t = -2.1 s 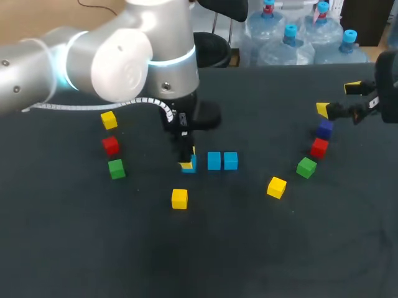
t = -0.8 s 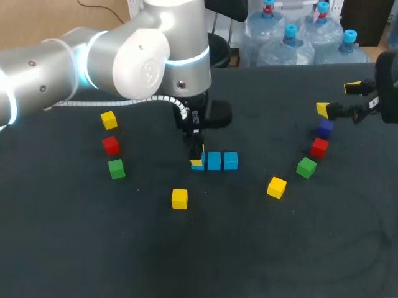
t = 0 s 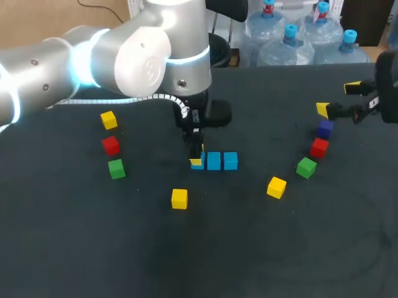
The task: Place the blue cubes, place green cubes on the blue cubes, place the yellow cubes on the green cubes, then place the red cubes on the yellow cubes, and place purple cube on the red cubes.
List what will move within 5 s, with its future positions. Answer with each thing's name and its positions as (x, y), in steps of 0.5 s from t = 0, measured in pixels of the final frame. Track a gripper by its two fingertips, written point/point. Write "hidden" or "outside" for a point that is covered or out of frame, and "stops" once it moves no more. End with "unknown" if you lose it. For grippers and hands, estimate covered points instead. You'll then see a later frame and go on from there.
robot's left gripper: (199, 155)/(198, 163) (199, 154)/(197, 162) (198, 155)/(196, 163) (197, 156)/(194, 169) (197, 143)/(195, 165) (192, 126)/(192, 148) (167, 109)/(177, 129) (143, 115)/(161, 135) (150, 116)/(166, 141) (162, 119)/(165, 150) (197, 130)/(189, 159)

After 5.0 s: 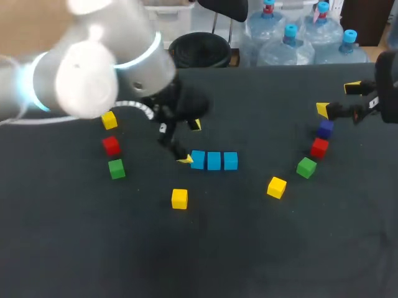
robot's left gripper: (197, 130)/(189, 159) (194, 138)/(187, 162) (192, 145)/(188, 156) (194, 143)/(188, 159) (195, 149)/(191, 160) (192, 151)/(189, 159) (187, 153)/(185, 161) stops

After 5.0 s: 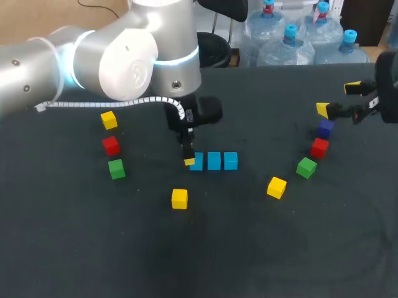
robot's left gripper: (189, 154)/(190, 162) (190, 154)/(192, 162) (190, 155)/(191, 163) (189, 146)/(194, 169) (179, 132)/(187, 155) (151, 107)/(166, 125) (120, 110)/(143, 121) (112, 115)/(140, 120) (105, 115)/(133, 121) stops
robot's right gripper: (320, 108)/(346, 90) (320, 108)/(346, 90) (320, 108)/(346, 90) (320, 108)/(346, 90) (320, 108)/(346, 90) (320, 108)/(346, 90) (320, 108)/(346, 90) (320, 108)/(346, 90) (320, 108)/(346, 90) (315, 113)/(340, 94) (291, 131)/(308, 107)

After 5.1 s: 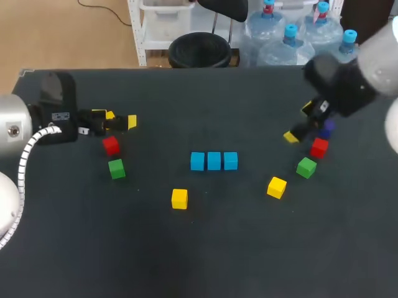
green cube: (306, 168) (306, 168) (306, 168) (306, 168) (305, 168) (296, 153) (275, 141) (255, 140) (240, 142) (230, 145) (226, 149)
robot's right gripper: (289, 138)/(305, 114) (292, 163)/(303, 136) (305, 175)/(321, 152) (300, 180)/(311, 160) (304, 172)/(308, 164) (298, 157)/(300, 148) (275, 140)/(274, 130) (252, 143)/(250, 133) (240, 146)/(239, 137) (230, 146)/(228, 138) (226, 152)/(224, 144)

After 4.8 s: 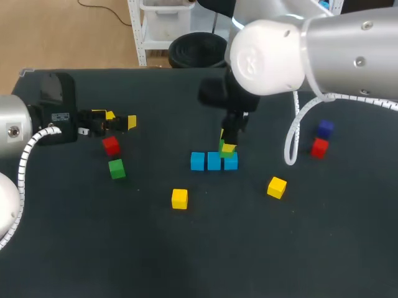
robot's right gripper: (226, 150)/(225, 142) (225, 153)/(224, 145) (224, 155)/(222, 147) (224, 155)/(223, 147) (225, 155)/(223, 147) (225, 155)/(223, 147) (225, 155)/(224, 147) (226, 160)/(223, 144) stops

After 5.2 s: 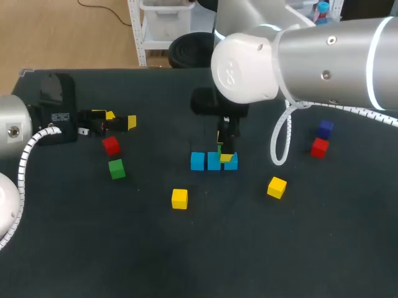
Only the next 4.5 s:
robot's right gripper: (225, 160)/(222, 143) (224, 157)/(222, 145) (224, 161)/(222, 141) (221, 144)/(226, 126) (242, 105)/(251, 87) (267, 97)/(280, 75) (287, 100)/(308, 74) (286, 104)/(313, 79) stops

